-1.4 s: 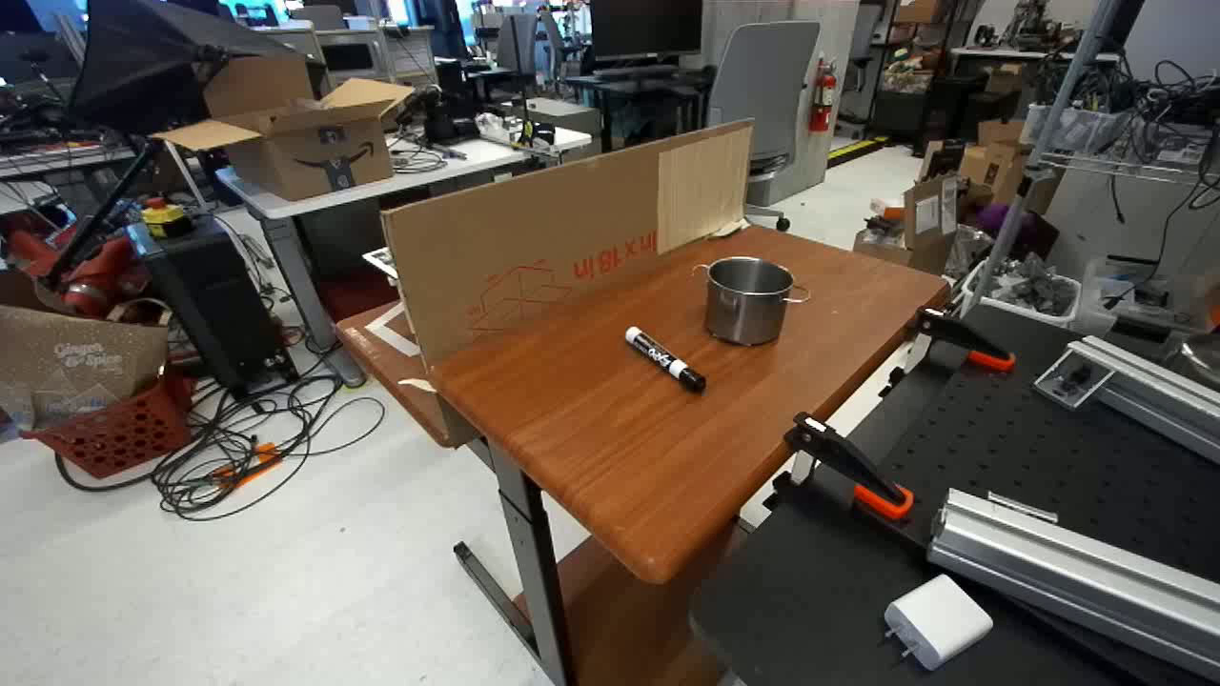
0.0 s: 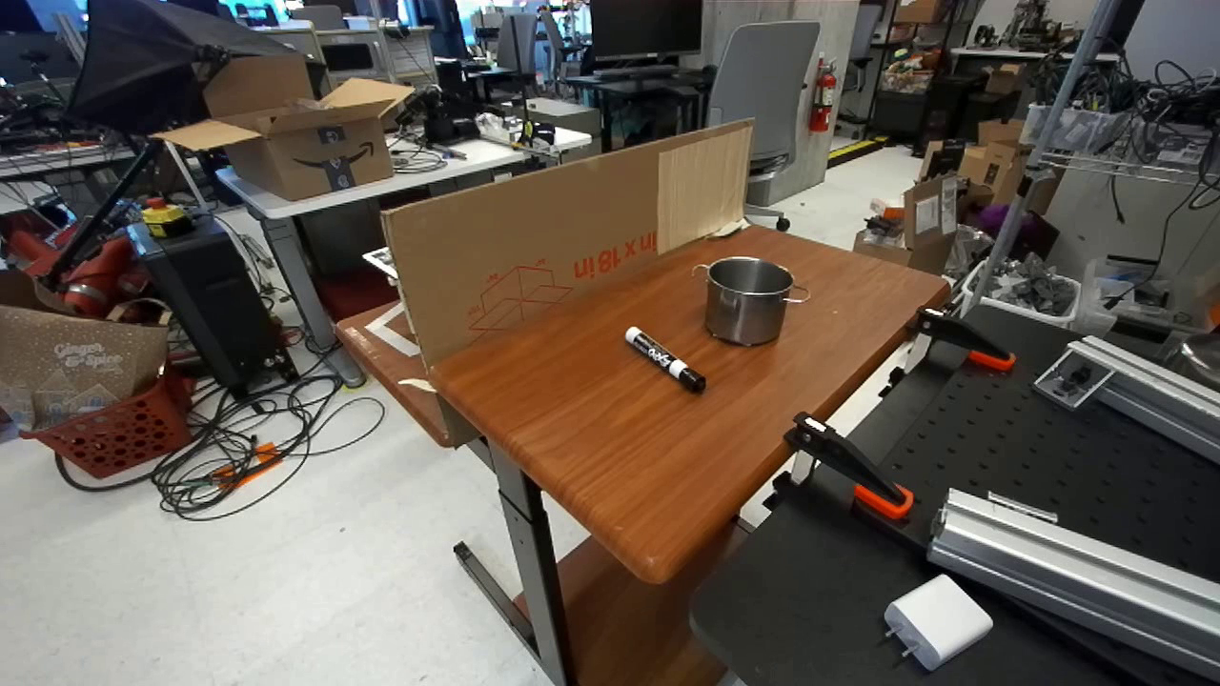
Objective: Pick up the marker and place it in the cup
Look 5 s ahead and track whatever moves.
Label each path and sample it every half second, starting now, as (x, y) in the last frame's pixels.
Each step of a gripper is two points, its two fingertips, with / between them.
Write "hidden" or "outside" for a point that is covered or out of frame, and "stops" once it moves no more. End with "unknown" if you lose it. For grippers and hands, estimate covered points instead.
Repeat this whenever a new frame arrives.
gripper: outside outside outside outside (780, 51)/(736, 61) (722, 147)/(678, 167) (690, 226)/(640, 252) (684, 274)/(629, 302) (675, 296)/(619, 328) (669, 315)/(616, 351) (652, 332)/(626, 350)

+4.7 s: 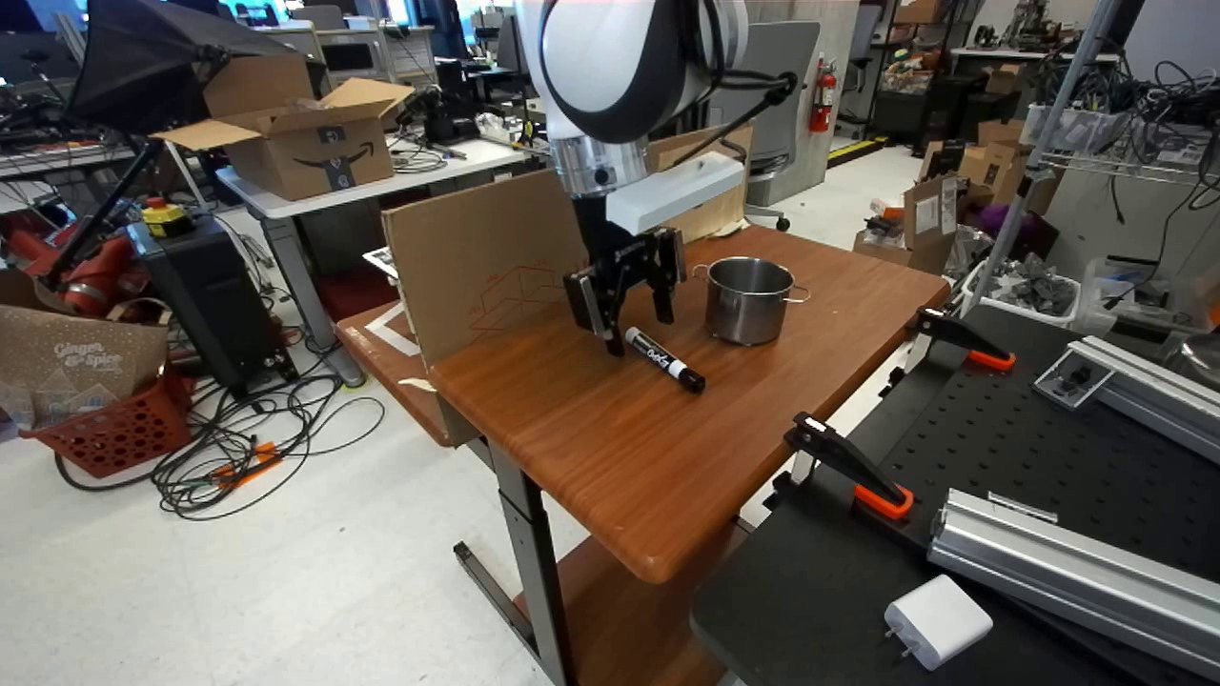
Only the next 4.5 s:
black and white marker: (665, 360) (664, 357) (657, 326) (657, 270) (677, 228) (693, 227) (706, 239) (719, 252) (729, 264) (736, 278)
gripper: (665, 322)/(620, 353) (643, 335)/(628, 346) (625, 318)/(613, 326) (624, 227)/(612, 234) (650, 187)/(637, 194) (670, 186)/(656, 193) (681, 206)/(668, 214) (695, 213)/(681, 221) (708, 229)/(695, 237) (722, 237)/(695, 255)

